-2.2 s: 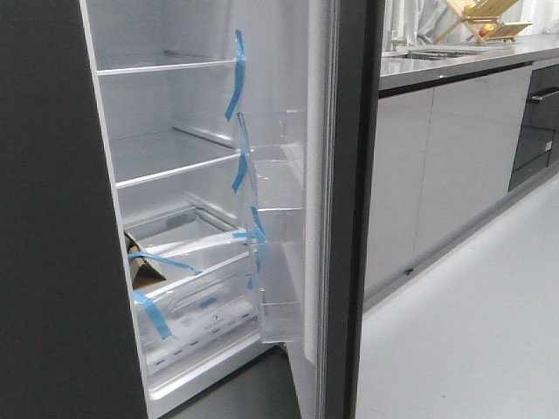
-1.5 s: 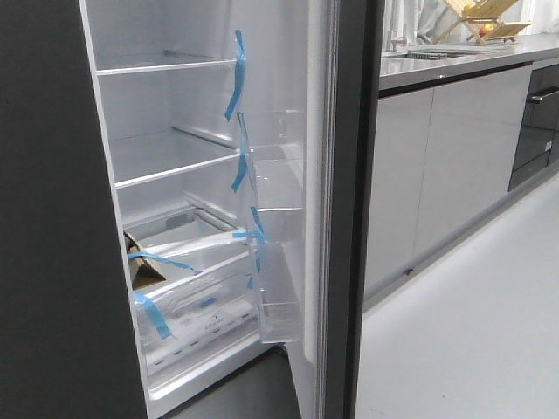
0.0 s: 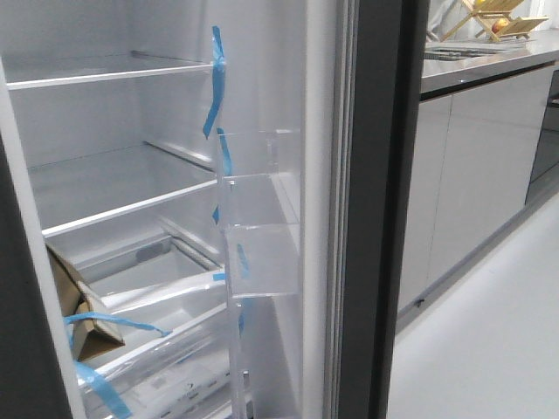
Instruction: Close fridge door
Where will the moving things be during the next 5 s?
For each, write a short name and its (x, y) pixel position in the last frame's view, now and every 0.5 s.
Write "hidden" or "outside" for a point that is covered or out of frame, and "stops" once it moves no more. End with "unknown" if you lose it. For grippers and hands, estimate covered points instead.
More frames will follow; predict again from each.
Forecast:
dark grey fridge door: (330, 209) (348, 211) (366, 213) (380, 214) stops

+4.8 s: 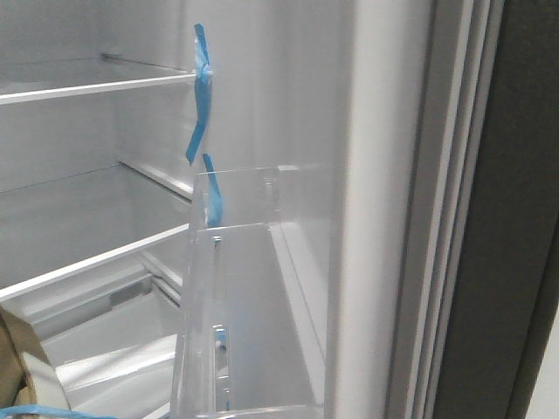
dark grey fridge door: (377, 214) (377, 214) (377, 214) (377, 214) (377, 214) (377, 214) (376, 214) (354, 214) (267, 212) (219, 211) (203, 211)

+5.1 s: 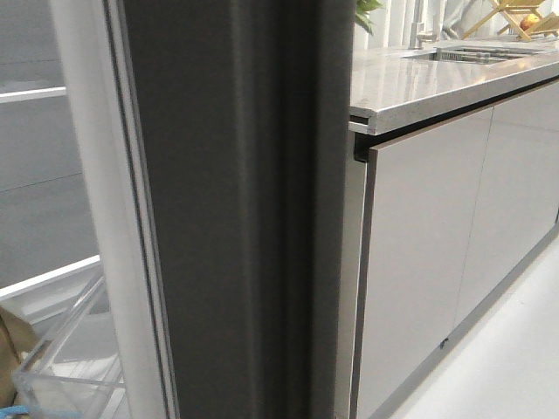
dark grey fridge door: (203, 211) (195, 211) (165, 209) (164, 209) (163, 209) (162, 209) (160, 209) stops

